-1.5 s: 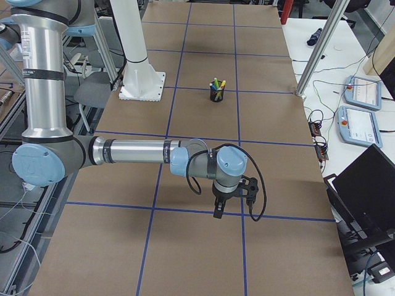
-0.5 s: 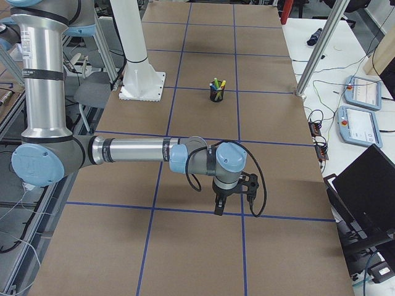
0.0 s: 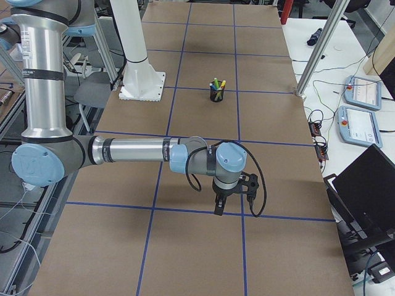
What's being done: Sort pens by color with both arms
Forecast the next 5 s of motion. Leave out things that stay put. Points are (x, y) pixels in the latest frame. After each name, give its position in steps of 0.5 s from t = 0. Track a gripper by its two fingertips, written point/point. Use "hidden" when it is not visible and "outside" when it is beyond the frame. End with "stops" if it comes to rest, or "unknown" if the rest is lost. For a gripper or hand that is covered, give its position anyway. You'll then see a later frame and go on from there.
robot's left gripper: outside outside outside outside outside outside outside (234, 0)/(232, 4) (235, 6)/(233, 10) stops
robot's right gripper: (222, 188)/(218, 210) (223, 188)/(219, 210) (226, 180)/(223, 202) (233, 163)/(234, 183) (232, 140)/(234, 160) (231, 107)/(233, 123) (222, 81)/(223, 95) (211, 74)/(214, 86) (210, 65)/(213, 75) (210, 69)/(214, 79) (208, 75)/(214, 85)

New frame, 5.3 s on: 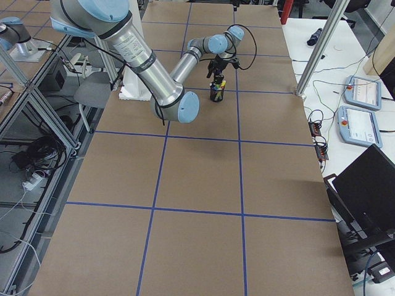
blue marker: (215, 91) (215, 91) (215, 91) (215, 91) (215, 91) (216, 90) (217, 90) (213, 79) (222, 71) (238, 64) (256, 72)
robot's right gripper: (208, 77)/(212, 86) (207, 81)/(210, 88) (208, 83)/(211, 88) (210, 84)/(212, 88) (210, 84)/(212, 88) (210, 83)/(211, 86) (212, 82)/(213, 84) (209, 73)/(210, 75) (202, 61)/(203, 64) (224, 56)/(225, 59) (256, 65)/(257, 67)

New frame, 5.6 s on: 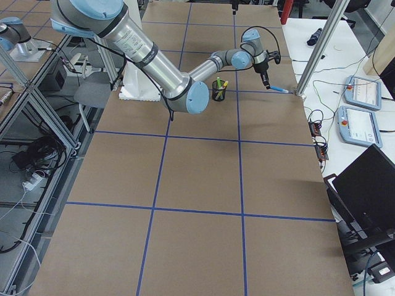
blue marker: (278, 89) (270, 92) (263, 94) (261, 95) (260, 96) (259, 97) (259, 97) (259, 97) hidden hidden hidden
robot's left gripper: (235, 10)/(233, 14) (236, 11)/(234, 15) (237, 11)/(234, 15) (237, 11)/(235, 15) (241, 11)/(239, 15) (248, 20)/(246, 23) (243, 33)/(238, 35) (235, 49)/(227, 52) (235, 52)/(226, 58) (237, 62)/(227, 69) (235, 69)/(225, 77)
robot's right gripper: (268, 86)/(268, 88) (258, 91)/(259, 92) (254, 92)/(254, 93) (253, 90)/(254, 92) (259, 78)/(261, 89) (274, 77)/(276, 89) (278, 87)/(281, 100) (278, 95)/(280, 108) (277, 101)/(279, 115) (277, 107)/(280, 122) (276, 116)/(278, 133)

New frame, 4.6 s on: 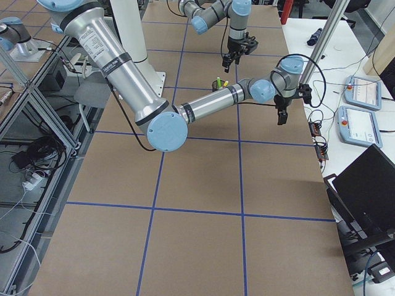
robot's left gripper: (236, 64)/(226, 72) (235, 69)/(225, 77) (234, 70)/(224, 78) (228, 73)/(218, 81) (225, 77)/(214, 85) (226, 80)/(216, 88) (227, 82)/(216, 90) (225, 84)/(215, 91) stops
robot's right gripper: (277, 109)/(279, 124) (276, 119)/(278, 135) (274, 122)/(275, 140) stops

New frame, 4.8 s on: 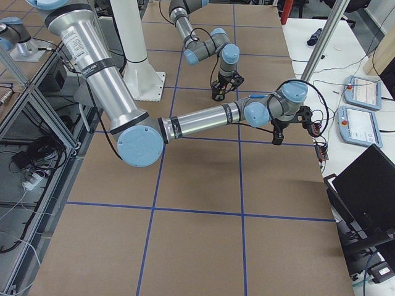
white marker with red cap: (218, 94) (218, 94) (219, 92) (220, 90) (220, 88) (229, 76) (239, 67) (251, 67) (264, 67) (272, 68) (271, 72)
robot's left gripper: (224, 86)/(217, 92) (224, 87)/(218, 92) (222, 88)/(219, 91) (221, 87)/(220, 89) (224, 82)/(223, 84) (233, 70)/(232, 73) (246, 58)/(245, 60) (262, 59)/(262, 61) (274, 54)/(274, 56) (268, 60)/(269, 61) (264, 65)/(265, 66)
robot's right gripper: (273, 124)/(274, 142) (273, 124)/(274, 142) (273, 123)/(274, 141) (273, 123)/(274, 141) (273, 123)/(274, 140) (274, 121)/(275, 139) (274, 120)/(276, 138) (275, 118)/(276, 136) (276, 117)/(277, 135) stops

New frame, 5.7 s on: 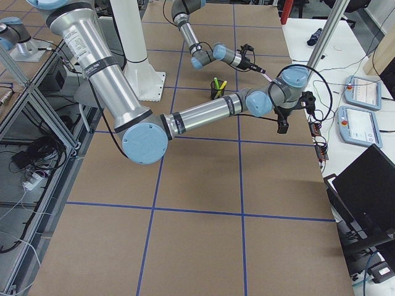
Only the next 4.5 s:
white marker with red cap: (268, 78) (268, 82) hidden hidden hidden hidden hidden (260, 92) stops
robot's left gripper: (263, 71)/(264, 72) (263, 75)/(264, 76) (263, 77)/(264, 78) (259, 77)/(263, 81) (266, 68)/(269, 73) (269, 53)/(272, 60) (268, 39)/(269, 46) (268, 35)/(269, 42) stops
robot's right gripper: (277, 114)/(279, 131) (277, 114)/(279, 132) (277, 114)/(279, 132) (277, 113)/(279, 131) (276, 112)/(278, 129) (273, 108)/(276, 125) (263, 94)/(263, 110) (249, 81)/(242, 95) (233, 72)/(224, 84) (228, 65)/(217, 75)

